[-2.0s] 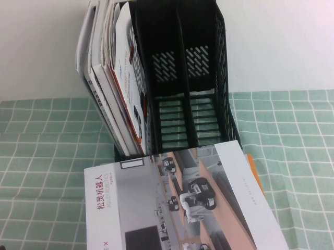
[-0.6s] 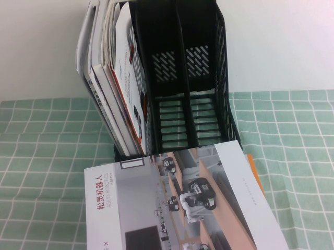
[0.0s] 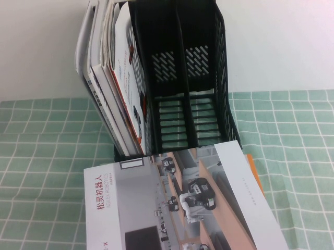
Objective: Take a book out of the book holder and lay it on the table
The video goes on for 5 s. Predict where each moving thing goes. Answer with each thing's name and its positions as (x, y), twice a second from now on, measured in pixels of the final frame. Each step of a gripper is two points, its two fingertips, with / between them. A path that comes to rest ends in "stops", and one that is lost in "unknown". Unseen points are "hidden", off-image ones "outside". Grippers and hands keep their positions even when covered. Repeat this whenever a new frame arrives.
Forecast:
white and red Leador book: (130, 79) (130, 79) (130, 79) (130, 79) (130, 79) (130, 79) (130, 79) (133, 79) (137, 78) (138, 81) (139, 76)
robot's left gripper: outside outside outside (105, 104)/(105, 104) (139, 84)/(139, 84) (130, 95)/(130, 95) (114, 93)/(115, 93) (131, 86)/(131, 86) (137, 77)/(137, 77) (138, 74)/(138, 74) (122, 76)/(122, 76)
robot's right gripper: outside outside outside outside outside (259, 134)/(259, 134) (176, 133)/(176, 133) (147, 133)/(154, 123) (139, 112)/(153, 100) (143, 113)/(149, 106) (148, 103)/(150, 102)

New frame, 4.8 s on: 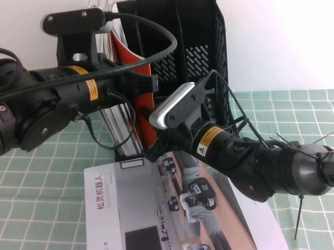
white and red Leador book: (137, 86) (142, 59) (159, 27) (176, 54) (185, 150) (182, 191) (177, 196) (175, 199) (175, 199) (175, 197) (176, 193)
robot's left gripper: (134, 78)/(134, 78) (92, 70)/(92, 70) (20, 80)/(20, 80) (12, 198)/(12, 198) (22, 230)/(22, 230) (23, 231)/(23, 231) (23, 231)/(24, 231) (24, 231)/(24, 231) (24, 231)/(24, 231) (22, 234)/(22, 234) (23, 231)/(24, 231)
robot's right gripper: (146, 108)/(147, 107) (153, 73)/(155, 72) (170, 11)/(171, 10) (239, 26)/(239, 24) (204, 170)/(204, 169) (169, 231)/(169, 230) (163, 246)/(162, 239) outside/(176, 239) outside outside outside

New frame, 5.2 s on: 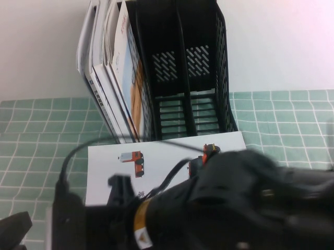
robot's left gripper: (26, 221)/(26, 220) (20, 197)/(20, 197) (37, 178)/(37, 178) (52, 203)/(52, 204) (54, 209)/(54, 209) (54, 209)/(54, 209) (3, 199)/(3, 199) outside outside outside outside
robot's right gripper: outside (262, 110)/(262, 110) outside outside stops

